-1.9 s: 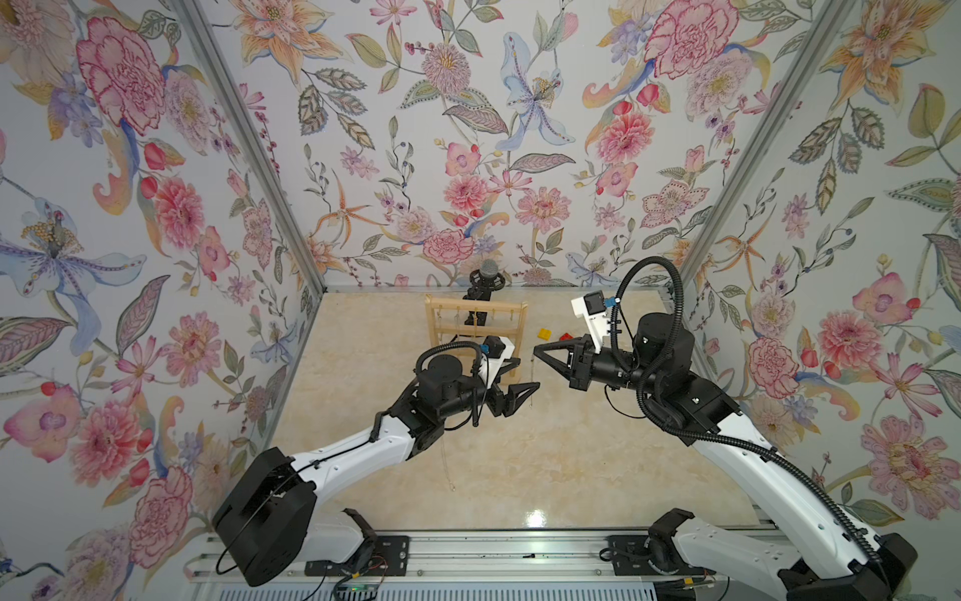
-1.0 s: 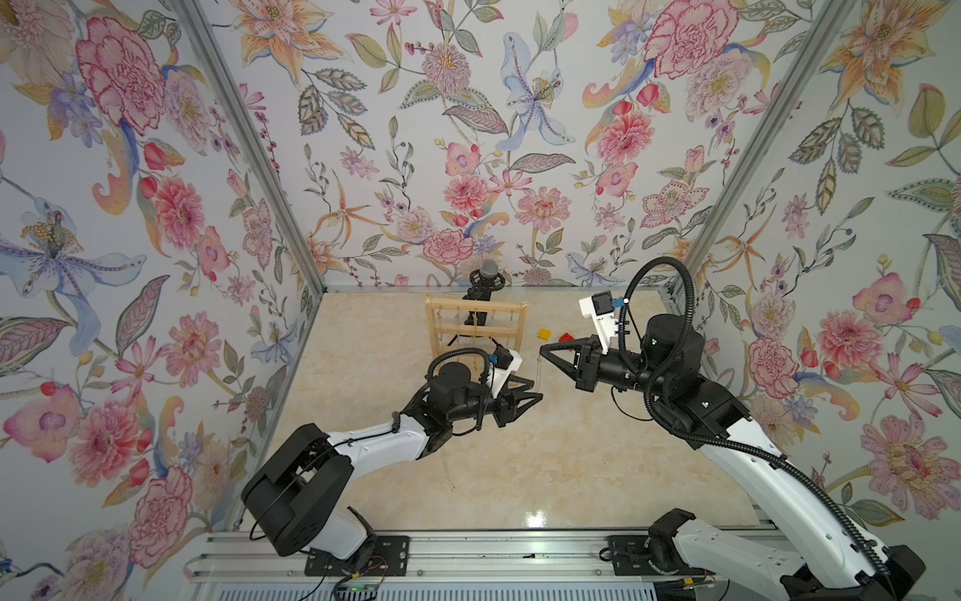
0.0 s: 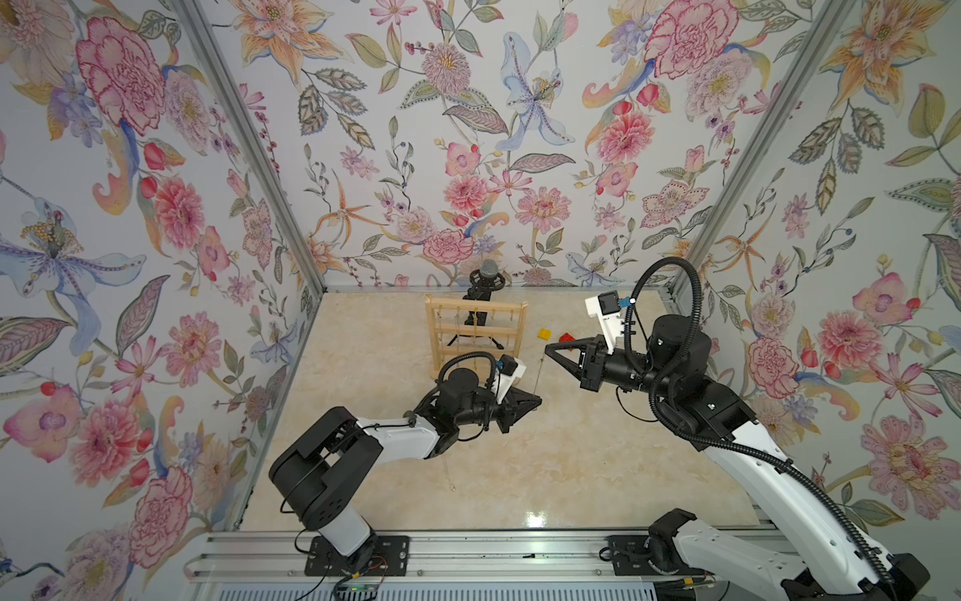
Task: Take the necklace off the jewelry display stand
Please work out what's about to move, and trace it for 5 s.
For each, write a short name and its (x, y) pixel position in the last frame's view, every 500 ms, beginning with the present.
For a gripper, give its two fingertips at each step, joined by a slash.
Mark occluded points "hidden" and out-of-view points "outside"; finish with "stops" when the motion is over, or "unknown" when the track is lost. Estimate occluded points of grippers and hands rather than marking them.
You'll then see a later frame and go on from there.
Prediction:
thin chain necklace with pendant: (538, 383) (538, 384) (535, 388) (518, 400) (495, 415) (488, 431) (486, 442) (483, 446) stops
robot's left gripper: (540, 400)/(541, 402) (542, 404)/(542, 405) (533, 406)/(533, 406) (517, 426)/(518, 427) (499, 449)/(500, 450) (494, 468)/(495, 468) (489, 486)/(490, 487) stops
robot's right gripper: (546, 349)/(547, 349) (548, 349)/(548, 349) (547, 350)/(547, 349) (522, 359)/(522, 359) (499, 370)/(500, 370) (493, 389)/(494, 389) (490, 396)/(490, 396) (486, 401)/(486, 401) (480, 406)/(481, 406) stops

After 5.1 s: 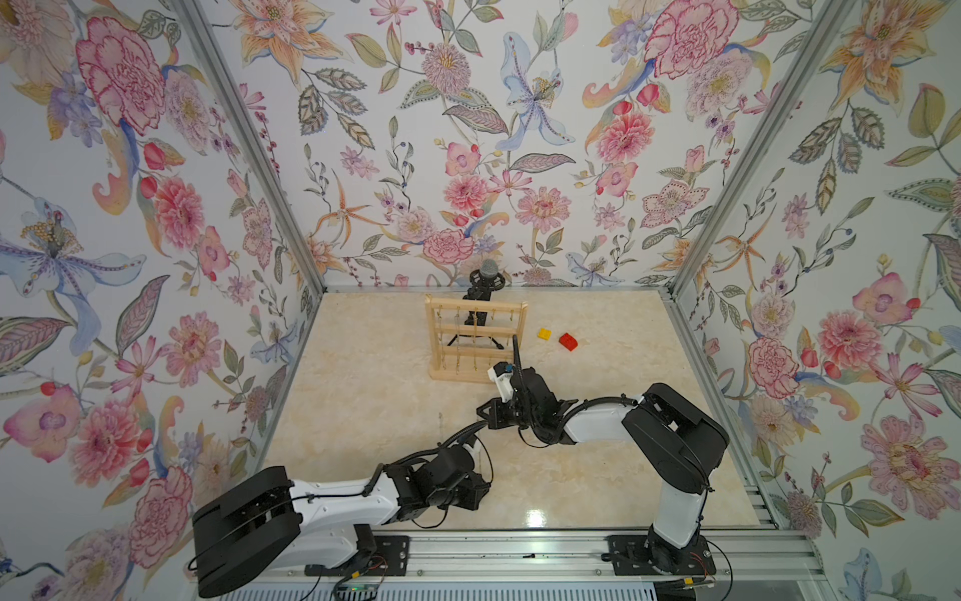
robot's left gripper: (482, 488)/(488, 489) (482, 489)/(490, 491) (482, 489)/(492, 491) (483, 489)/(495, 492) (480, 490)/(493, 493) (478, 491)/(492, 494) (476, 492)/(490, 496) (474, 491)/(491, 496) (475, 484)/(497, 491) (474, 452)/(508, 467) (463, 402)/(501, 417)
robot's right gripper: (477, 411)/(477, 411) (477, 412)/(477, 411) (478, 408)/(478, 408) (480, 407)/(480, 407) (480, 408)/(481, 408) (479, 406)/(480, 406) (476, 404)/(481, 404) (477, 400)/(484, 399) (479, 395)/(487, 395) (503, 390)/(514, 388) (549, 373)/(562, 369)

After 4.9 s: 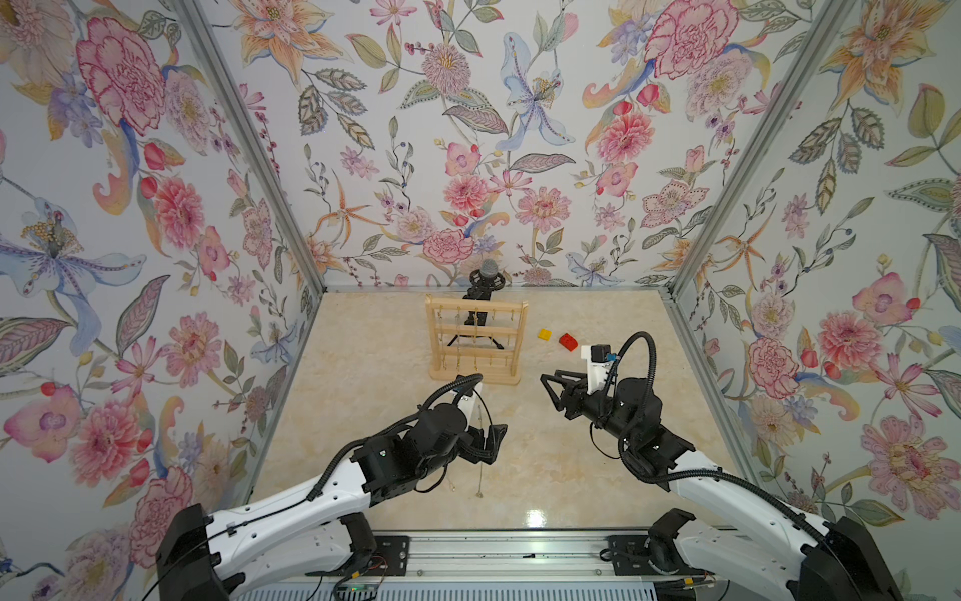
robot's left gripper: (467, 412)/(505, 427) (436, 366)/(479, 374) (408, 370)/(450, 372) (408, 389)/(448, 392) stops
robot's right gripper: (541, 377)/(554, 373) (551, 369)/(561, 362) (516, 349)/(527, 345) (474, 333)/(486, 330) (469, 328)/(481, 326) (468, 324)/(478, 323) stops

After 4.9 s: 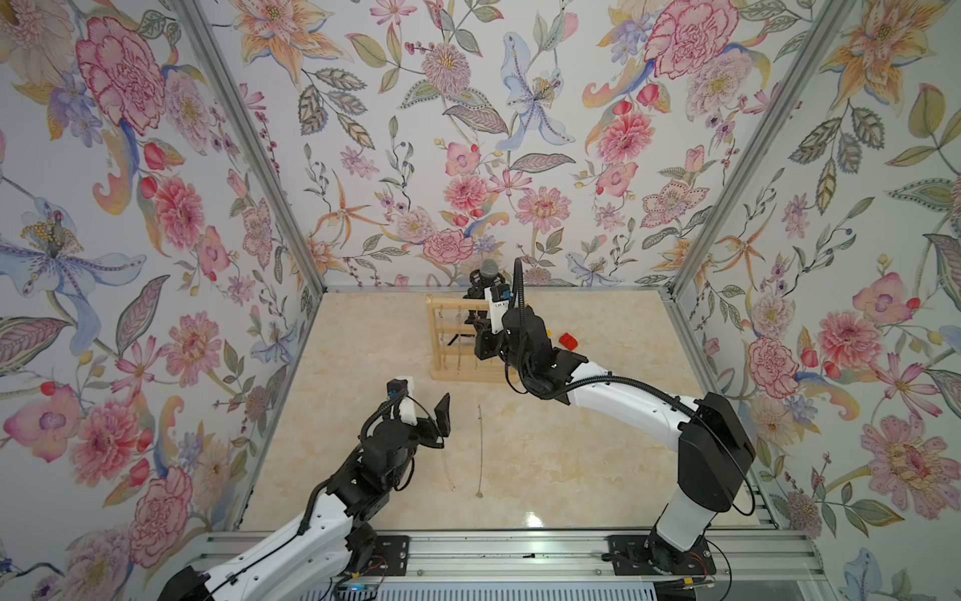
thin gold necklace with pendant: (475, 338) (475, 338) (474, 338) (473, 338) (473, 336) (479, 335) (489, 338) (506, 350) (528, 363) (554, 373) (565, 389)
robot's left gripper: (408, 392)/(447, 395) (408, 392)/(447, 395) (408, 392)/(447, 395) (408, 392)/(448, 395) (408, 392)/(448, 395) (408, 392)/(448, 395) (408, 392)/(448, 395) (409, 394)/(449, 397) (423, 391)/(461, 400) (468, 377)/(498, 402) (516, 367)/(538, 403)
robot's right gripper: (474, 322)/(475, 322) (473, 321)/(474, 321) (474, 319)/(474, 319) (471, 315)/(472, 314) (470, 311)/(471, 311) (472, 304)/(473, 304) (489, 305)/(490, 304) (511, 317)/(511, 317) (532, 337)/(532, 336) (566, 348)/(567, 347) (576, 358)/(576, 358)

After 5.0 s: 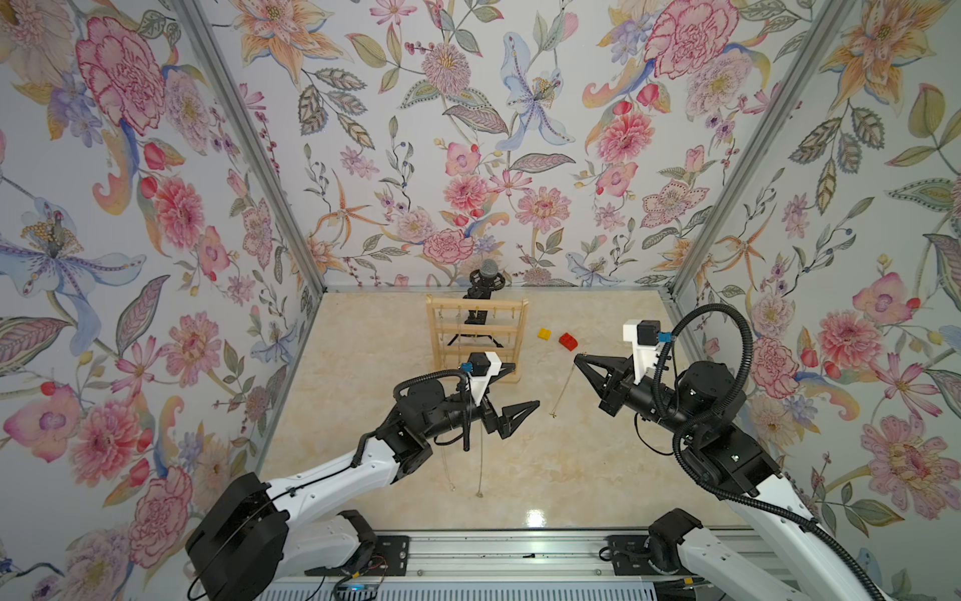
thin gold necklace with pendant: (565, 389) (566, 393) (566, 395) (567, 394) (569, 392) (572, 392) (574, 394) (563, 403) (552, 413) (540, 425) (528, 440)
robot's left gripper: (516, 367)/(538, 403) (547, 367)/(565, 403) (566, 376)/(577, 402) (573, 392)/(580, 408) (573, 401)/(578, 411) (576, 406)/(577, 409) (578, 411)/(578, 412) (573, 417)/(573, 418) (560, 438)/(561, 439) (549, 458)/(549, 459) (534, 476)/(535, 476)
robot's right gripper: (576, 358)/(576, 358) (577, 364)/(578, 364) (576, 365)/(577, 365) (578, 363)/(579, 363) (580, 362)/(581, 362) (583, 362)/(583, 362) (585, 363)/(585, 363) (580, 365)/(581, 365) (565, 374)/(566, 374) (543, 391)/(544, 391) (528, 406)/(528, 406)

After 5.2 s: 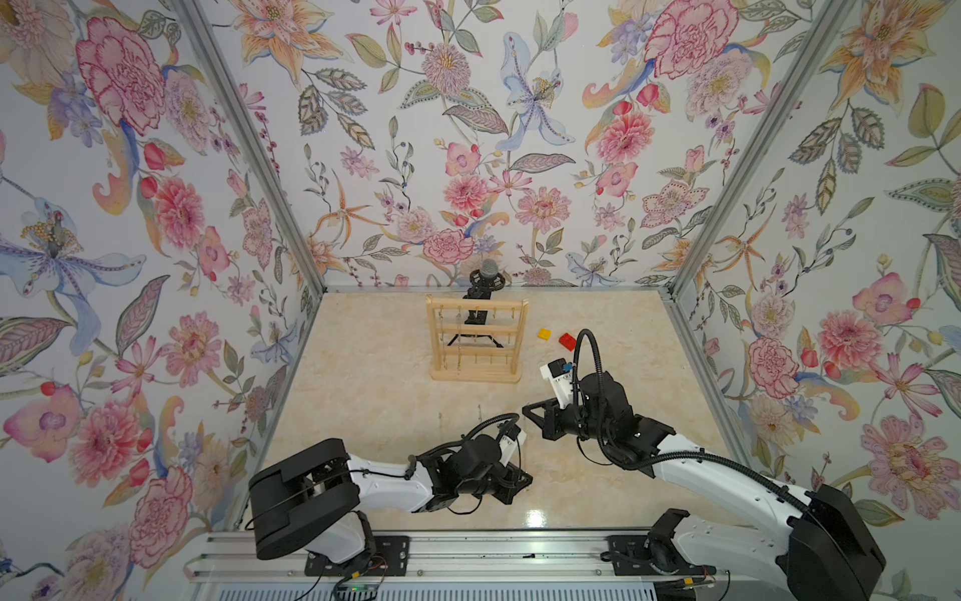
thin gold necklace with pendant: (522, 446) (514, 457) (514, 460) stops
robot's left gripper: (530, 480)/(531, 481) (521, 489)/(522, 489) (517, 494)/(518, 494) (516, 496)/(519, 497) (517, 496)/(522, 498) (516, 494)/(526, 500) (514, 495)/(526, 501) (511, 495)/(522, 501) (506, 495)/(516, 500) (512, 485)/(522, 490) (517, 483)/(523, 487)
robot's right gripper: (523, 411)/(523, 410) (512, 417)/(513, 417) (511, 421)/(511, 421) stops

